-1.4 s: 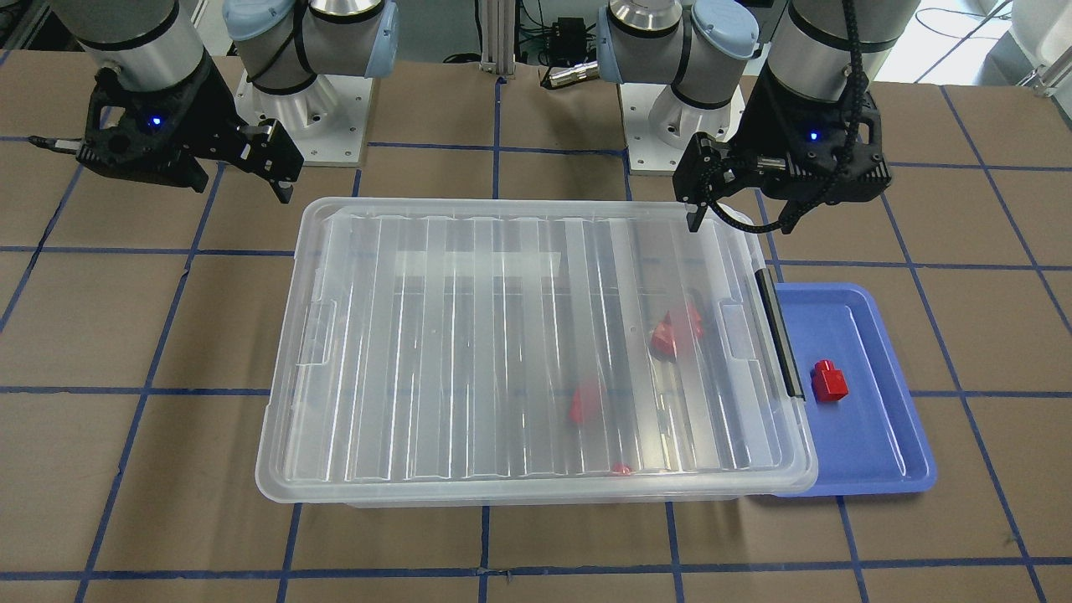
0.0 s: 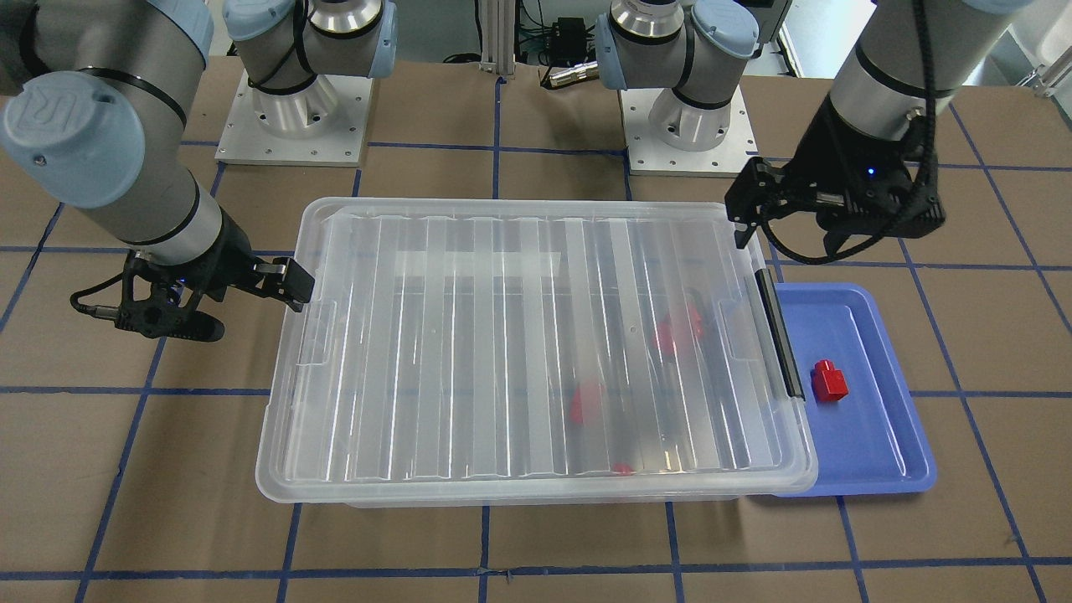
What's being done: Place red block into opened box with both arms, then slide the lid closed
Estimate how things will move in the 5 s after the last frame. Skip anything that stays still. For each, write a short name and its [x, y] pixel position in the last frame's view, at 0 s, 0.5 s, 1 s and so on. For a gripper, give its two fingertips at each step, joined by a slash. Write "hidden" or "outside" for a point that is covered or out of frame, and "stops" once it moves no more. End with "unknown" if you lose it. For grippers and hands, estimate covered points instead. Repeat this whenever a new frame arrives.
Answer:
clear plastic lid: [533, 347] [531, 347] [530, 347] [520, 346] [483, 345] [445, 344] [409, 343] [379, 341] [348, 338] stops
red block: [829, 380] [829, 380] [829, 380] [829, 380] [829, 380] [829, 380] [830, 379] [836, 374] [841, 368] [806, 350] [771, 331]
robot's left gripper: [824, 249]/[743, 244] [890, 276]/[815, 266] [917, 299]/[849, 292] [898, 336]/[836, 335] [882, 368]/[825, 370] [859, 382]/[805, 385] [858, 384]/[805, 387] [837, 378]/[811, 380] [845, 367]/[823, 368] [865, 337]/[841, 336] [791, 316]/[763, 314]
robot's right gripper: [299, 304]/[228, 294] [301, 313]/[230, 304] [301, 318]/[231, 308] [296, 323]/[225, 312] [259, 328]/[188, 318] [219, 328]/[147, 319] [183, 325]/[108, 320] [145, 322]/[67, 319] [118, 319]/[37, 319] [115, 320]/[34, 320] [109, 321]/[27, 320]

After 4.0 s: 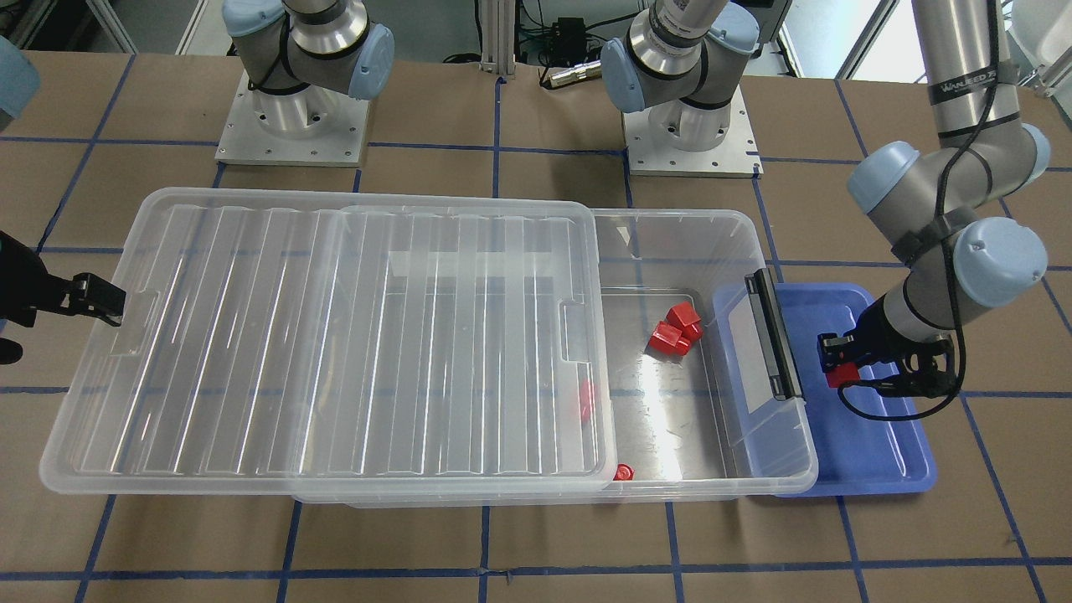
red block: [841, 368] [806, 350] [771, 331] [736, 332] [702, 351] [668, 371] [659, 390] [657, 400] stops
robot's left gripper: [845, 367]/[823, 368] [865, 337]/[841, 336] [791, 316]/[763, 314] [728, 335]/[702, 335] [690, 363]/[666, 363] [667, 371]/[645, 371] [667, 382]/[645, 382] [690, 391]/[641, 392] [709, 359]/[644, 359] [739, 289]/[663, 288] [751, 245]/[673, 243]
robot's right gripper: [118, 319]/[37, 319] [115, 320]/[34, 320] [109, 321]/[27, 320] [107, 319]/[24, 318] [67, 298]/outside [53, 275]/outside [50, 280]/outside [48, 279]/outside [52, 277]/outside [59, 290]/outside [56, 300]/outside

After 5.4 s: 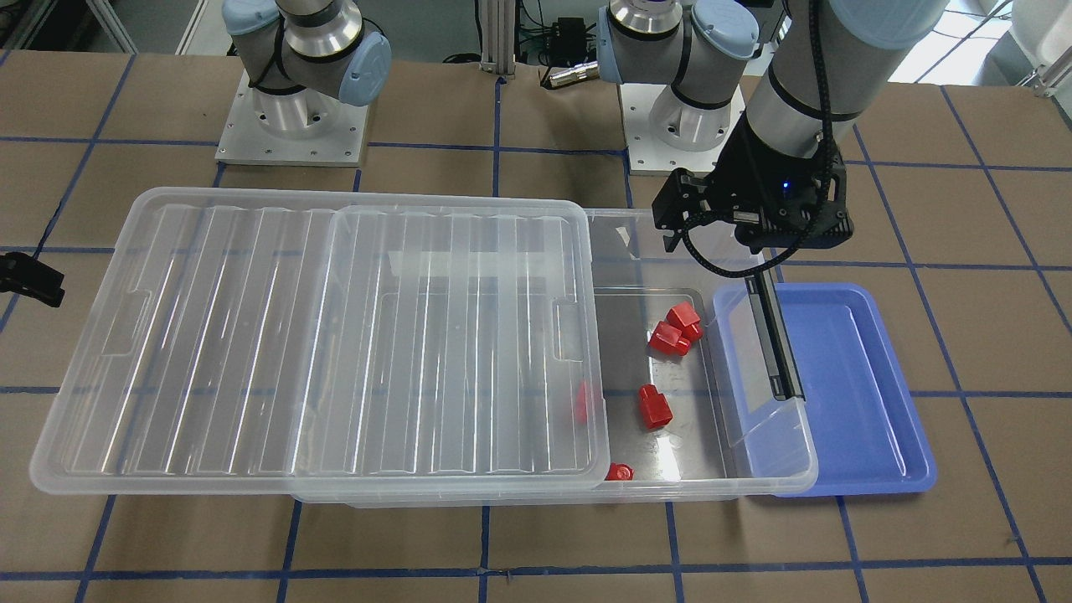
clear plastic lid: [340, 338] [340, 338] [373, 342] [411, 347] [466, 347] [490, 347] [508, 347] [515, 347] stops
robot's left gripper: [748, 246]/[671, 245] [752, 239]/[674, 238] [755, 237]/[676, 235] [765, 235]/[685, 235] [765, 235]/[685, 235] [766, 234]/[686, 234] [767, 232]/[686, 232] [768, 228]/[687, 228] stops
robot's right gripper: [61, 301]/outside [78, 306]/[1, 297] [99, 310]/[22, 302] [158, 319]/[81, 308] [219, 324]/[144, 310] [250, 324]/[177, 309] [258, 324]/[184, 310] [269, 324]/[196, 311] [271, 324]/[197, 311] [257, 326]/[179, 314] [233, 305]/[147, 290]

